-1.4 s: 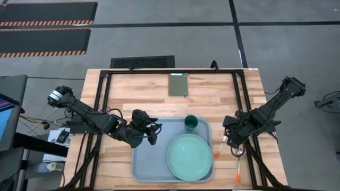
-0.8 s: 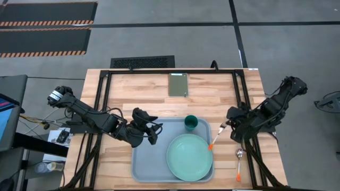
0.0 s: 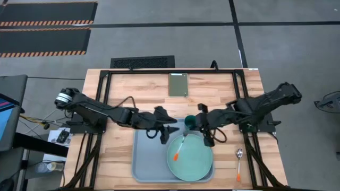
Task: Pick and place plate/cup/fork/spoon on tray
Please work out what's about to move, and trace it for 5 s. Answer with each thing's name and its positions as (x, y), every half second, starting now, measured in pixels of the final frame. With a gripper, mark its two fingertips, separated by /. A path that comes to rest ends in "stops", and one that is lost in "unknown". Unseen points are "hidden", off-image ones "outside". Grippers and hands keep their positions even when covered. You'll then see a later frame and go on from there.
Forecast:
orange-handled fork: (182, 144) (179, 144) (177, 144) (174, 145) (173, 145) (171, 145) (169, 144) (159, 145) (159, 149) (159, 152) (159, 154)
robot's left gripper: (177, 122)/(179, 128) (180, 128)/(182, 134) (178, 128)/(180, 135) (181, 130)/(182, 136) (181, 129)/(182, 132) (181, 128)/(182, 128) (175, 130)/(175, 130) (163, 133)/(163, 133) (160, 139)/(160, 139) (160, 138)/(160, 138) (160, 141)/(160, 141)
robot's right gripper: (189, 130)/(189, 130) (182, 135)/(182, 135) (189, 133)/(189, 133) (183, 131)/(183, 131) (182, 131)/(182, 131) (181, 130)/(181, 128) (200, 127)/(199, 120) (206, 132)/(205, 125) (204, 134)/(203, 127) stops

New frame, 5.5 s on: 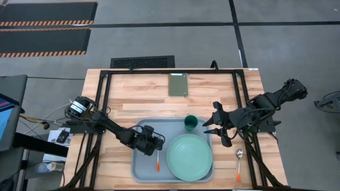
orange-handled spoon: (239, 164) (239, 164) (239, 164) (239, 164) (239, 164) (239, 164) (239, 164) (239, 163) (242, 159) (246, 153) (243, 152)
robot's left gripper: (158, 140)/(160, 141) (157, 139)/(162, 140) (155, 136)/(159, 138) (153, 131)/(156, 133) (153, 130)/(156, 133) (152, 130)/(156, 132) (152, 129)/(156, 132) stops
robot's right gripper: (204, 134)/(202, 127) (204, 134)/(203, 127) (199, 136)/(199, 130) (218, 139)/(222, 136) (233, 146)/(238, 144) (239, 148)/(241, 143) (241, 151)/(242, 146) (239, 152)/(240, 147) (239, 151)/(239, 150) (235, 147)/(235, 147) (230, 149)/(230, 146)

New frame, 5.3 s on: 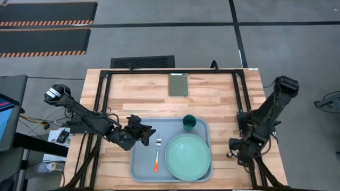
orange-handled spoon: (243, 154) (243, 157) (242, 153) (229, 143) (209, 131) (192, 121) (183, 113) (181, 110) stops
robot's left gripper: (152, 127)/(156, 130) (152, 127)/(156, 130) (152, 126)/(156, 130) (154, 121)/(158, 124) (164, 114)/(167, 115) (167, 113)/(169, 112) (164, 117)/(166, 115) (164, 113)/(167, 111) (168, 113)/(170, 111) (171, 111)/(171, 111) (171, 110)/(171, 109)
robot's right gripper: (239, 158)/(240, 152) (241, 157)/(242, 151) (240, 153)/(240, 153) (226, 144)/(226, 144) (205, 130)/(205, 130) (189, 117)/(189, 116) (184, 110)/(184, 110) (182, 106)/(182, 106) stops

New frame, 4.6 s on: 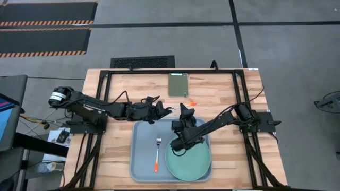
orange-handled spoon: (180, 108) (181, 108) (181, 107) (180, 111) (177, 113) (174, 116) (167, 120) (146, 133) (140, 146) (143, 152) (144, 152)
robot's left gripper: (171, 111)/(171, 110) (171, 110)/(171, 110) (171, 108)/(171, 108) (170, 107)/(170, 107) (169, 107)/(169, 107) (169, 108)/(169, 108) (159, 111)/(159, 111) (141, 123)/(141, 123) (139, 135)/(139, 135) (142, 142)/(142, 142) (144, 141)/(144, 141)
robot's right gripper: (181, 105)/(181, 104) (181, 105)/(181, 105) (180, 106)/(181, 104) (181, 115)/(183, 111) (184, 121)/(187, 116) (188, 129)/(193, 121) (197, 138)/(200, 130) (210, 141)/(214, 129) (227, 129)/(230, 116) (232, 126)/(233, 114) (230, 128)/(232, 116)

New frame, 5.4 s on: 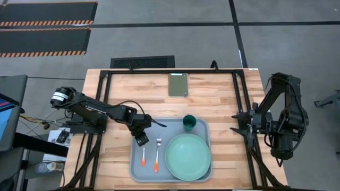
robot's left gripper: (144, 140)/(144, 140) (144, 138)/(144, 138) (144, 140)/(144, 140) (144, 137)/(144, 138) (144, 135)/(146, 137) (139, 140)/(139, 141) (139, 144)/(139, 144) (140, 151)/(140, 151) (144, 147)/(144, 147) (131, 131)/(131, 131) (128, 134)/(128, 134)
robot's right gripper: (230, 129)/(231, 117) (230, 129)/(231, 117) (230, 130)/(231, 118) (230, 131)/(231, 119) (230, 131)/(231, 119) (230, 132)/(231, 120) (223, 135)/(225, 124) (221, 139)/(224, 128) (213, 143)/(215, 131) (164, 154)/(163, 145) (148, 143)/(148, 143)

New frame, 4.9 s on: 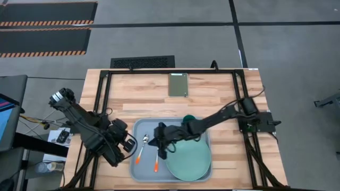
robot's left gripper: (127, 132)/(127, 132) (128, 132)/(128, 132) (128, 131)/(128, 131) (124, 126)/(124, 126) (134, 124)/(134, 124) (149, 131)/(149, 131) (150, 135)/(150, 135) (152, 136)/(152, 136) (148, 135)/(148, 135) (148, 135)/(148, 135) (146, 134)/(146, 134)
robot's right gripper: (148, 144)/(148, 143) (149, 136)/(149, 136) (150, 132)/(150, 131) (149, 133)/(150, 133) (167, 138)/(167, 138) (193, 133)/(193, 132) (197, 134)/(197, 134) stops

